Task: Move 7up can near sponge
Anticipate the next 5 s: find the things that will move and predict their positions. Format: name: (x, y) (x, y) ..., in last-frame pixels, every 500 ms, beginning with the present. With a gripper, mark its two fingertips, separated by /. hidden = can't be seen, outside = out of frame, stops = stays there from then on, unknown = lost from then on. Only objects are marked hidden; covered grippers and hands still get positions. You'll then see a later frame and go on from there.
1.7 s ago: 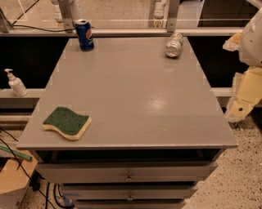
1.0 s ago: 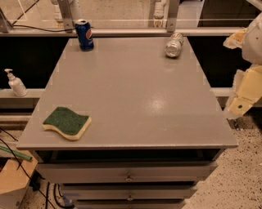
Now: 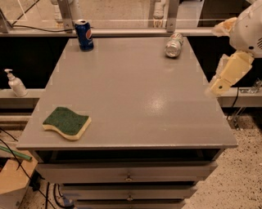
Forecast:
robot gripper: (208, 94)/(213, 31) (197, 86)/(212, 31) (186, 78)/(210, 30) (181, 68)/(209, 29) (176, 61)/(204, 30) (171, 61)/(200, 31) (163, 57)/(190, 32) (156, 52)/(180, 33) (153, 49)/(176, 34) (154, 48)/(172, 36) (158, 47)/(168, 39)

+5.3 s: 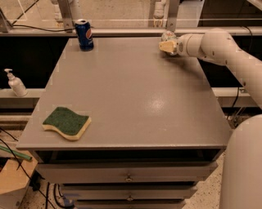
silver 7up can: (170, 43) (163, 36) (155, 32) (148, 32) (142, 36) (129, 45) (116, 52) (109, 57) (97, 68) (85, 82) (80, 94)
robot gripper: (160, 46)/(167, 38) (154, 40)/(163, 31) (149, 37)/(158, 27) (143, 37)/(153, 27) (138, 42)/(147, 30) (125, 52)/(134, 38) (114, 60)/(122, 45) (107, 65)/(115, 50) (96, 77)/(103, 58) (86, 92)/(91, 71) (81, 103)/(86, 82)

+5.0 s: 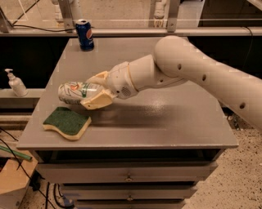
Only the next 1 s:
silver 7up can: (80, 94) (83, 96) (89, 91)
robot gripper: (81, 103)/(86, 82) (83, 112)/(89, 83) (87, 126)/(96, 74)

